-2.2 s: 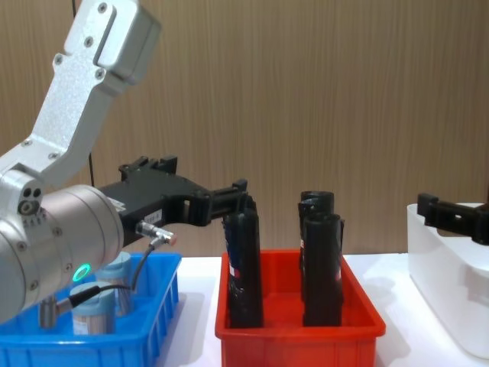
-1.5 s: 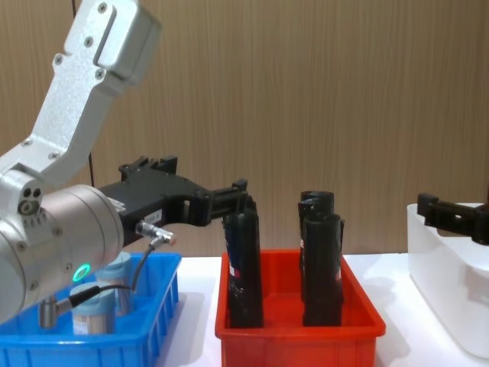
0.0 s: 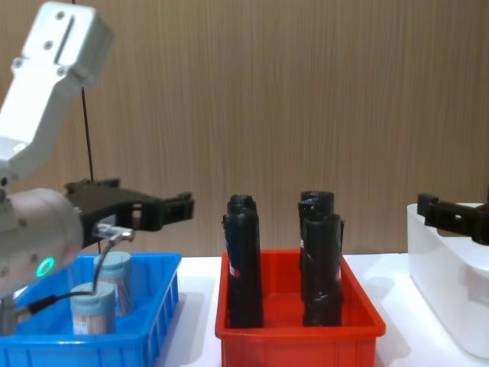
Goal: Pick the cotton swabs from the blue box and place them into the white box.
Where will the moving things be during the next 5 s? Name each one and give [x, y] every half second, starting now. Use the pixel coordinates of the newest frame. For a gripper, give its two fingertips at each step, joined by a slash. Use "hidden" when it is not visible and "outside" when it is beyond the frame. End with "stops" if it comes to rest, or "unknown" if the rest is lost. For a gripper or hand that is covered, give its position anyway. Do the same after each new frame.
cotton swab jar with blue lid: [94, 317] [94, 317] [94, 317] [94, 317] [94, 317] [94, 317] [94, 317] [95, 317] [96, 317] [99, 308] [113, 268]
left gripper: [188, 206]/[115, 187] [149, 228]/[77, 213] [111, 251]/[39, 239] [102, 262]/[34, 253] [104, 271]/[41, 264] [117, 280]/[58, 273] [130, 289]/[73, 282] [130, 294]/[74, 286] [127, 298]/[77, 290] [124, 289]/[84, 283] [137, 247]/[97, 241]

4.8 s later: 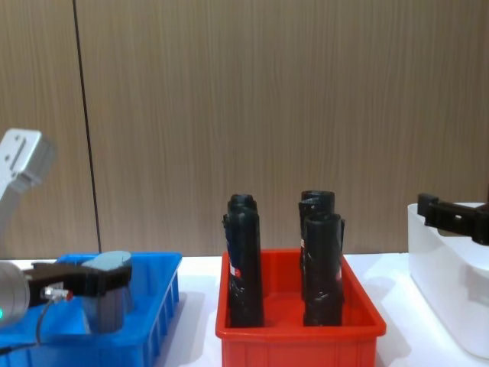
cotton swab jar with blue lid: [103, 296] [127, 225] [183, 181] [247, 144] [278, 139] [310, 135] [332, 131] [337, 128] stops
left gripper: [127, 275]/[87, 270] [151, 205]/[111, 198] [205, 155]/[167, 151] [267, 111]/[231, 110] [301, 104]/[266, 103] [334, 96]/[301, 96] [358, 90]/[325, 90] [364, 87]/[330, 88] stops
right gripper: [423, 206]/[487, 192] [423, 206]/[487, 192] [423, 206]/[487, 192] [423, 206]/[487, 192] [423, 206]/[487, 192] [423, 206]/[487, 192] [421, 206]/[487, 191] [410, 205]/[476, 187] [395, 200]/[455, 179] [388, 191]/[443, 170] [373, 173]/[425, 155]

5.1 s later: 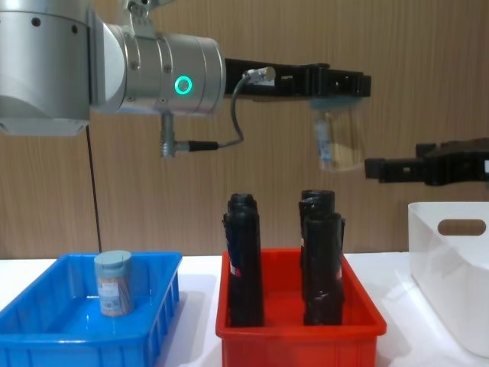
cotton swab jar with blue lid: [338, 127] [338, 127] [338, 127] [338, 127] [338, 127] [337, 127] [337, 126] [336, 124] [335, 122] [350, 139] [379, 153]
left gripper: [366, 86]/[332, 86] [366, 86]/[332, 86] [366, 86]/[332, 86] [366, 86]/[332, 86] [366, 86]/[332, 86] [365, 86]/[332, 86] [366, 86]/[330, 86] [370, 85]/[325, 86] [374, 85]/[319, 86] stops
right gripper: [370, 169]/[421, 152] [348, 157]/[395, 144] [336, 155]/[384, 141] [325, 153]/[372, 138] [322, 152]/[362, 139] [319, 150]/[352, 139] [316, 148]/[343, 139] [313, 145]/[342, 137] [311, 142]/[340, 135] [328, 160]/[357, 152] [358, 175]/[386, 166]

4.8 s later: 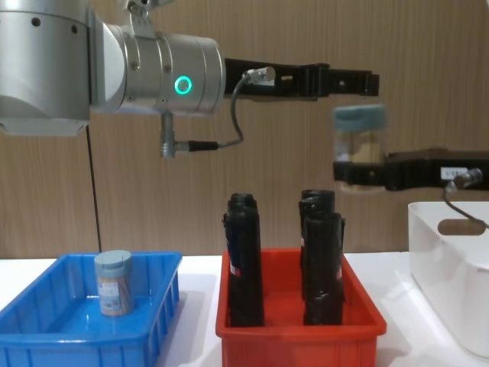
cotton swab jar with blue lid: [360, 149] [408, 159] [456, 169] [474, 242] [484, 286] hidden hidden hidden hidden hidden hidden
left gripper: [374, 85]/[319, 86] [374, 85]/[319, 86] [374, 85]/[319, 86] [374, 85]/[319, 86] [374, 85]/[319, 86] [374, 85]/[319, 86] [374, 86]/[319, 87] [373, 90]/[317, 89] [353, 110]/[295, 105] [320, 141]/[260, 130] [284, 171]/[220, 151]
right gripper: [338, 171]/[367, 163] [387, 180]/[416, 171] [435, 189]/[465, 179] [459, 213]/[480, 202] [476, 231]/[487, 219] [481, 236]/[487, 224] [484, 236]/[487, 224] [484, 236]/[487, 224] [478, 237]/[487, 225] [467, 238]/[487, 226] [454, 238]/[487, 224]

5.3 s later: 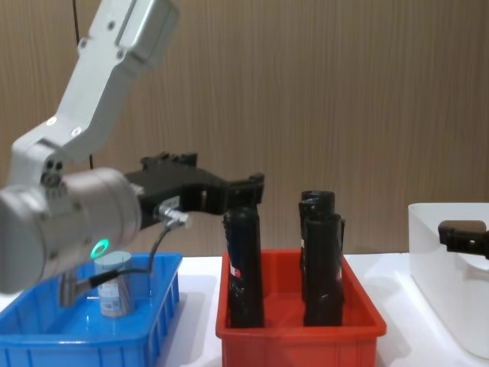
left gripper: [259, 188]/[191, 161] [243, 194]/[172, 165] stops
right gripper: [444, 236]/[487, 222] [430, 224]/[487, 210] [424, 209]/[487, 195] [423, 205]/[487, 192] [425, 209]/[487, 195] [438, 229]/[487, 214] [435, 244]/[487, 227] [403, 247]/[452, 228] [373, 249]/[417, 233] [348, 250]/[389, 236] [329, 248]/[368, 236]

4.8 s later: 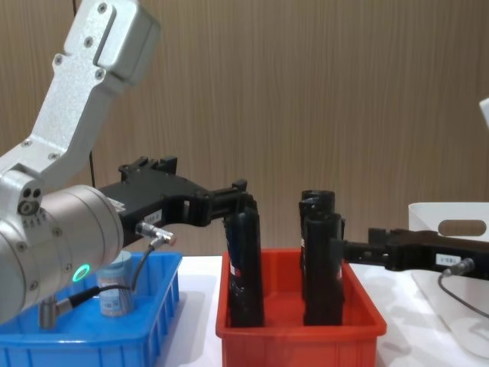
black garbage bag roll: [323, 274] [323, 274] [323, 274] [323, 274] [323, 274] [323, 274] [325, 273] [329, 242] [334, 203] [365, 172] [414, 145]
right gripper: [335, 249]/[374, 236] [322, 247]/[359, 235] [315, 251]/[353, 238] [314, 251]/[352, 238] [312, 253]/[350, 239] [309, 253]/[345, 241] [310, 252]/[336, 242] [316, 220]/[340, 210] [322, 179]/[348, 170] [354, 148]/[380, 140] [403, 123]/[428, 115]

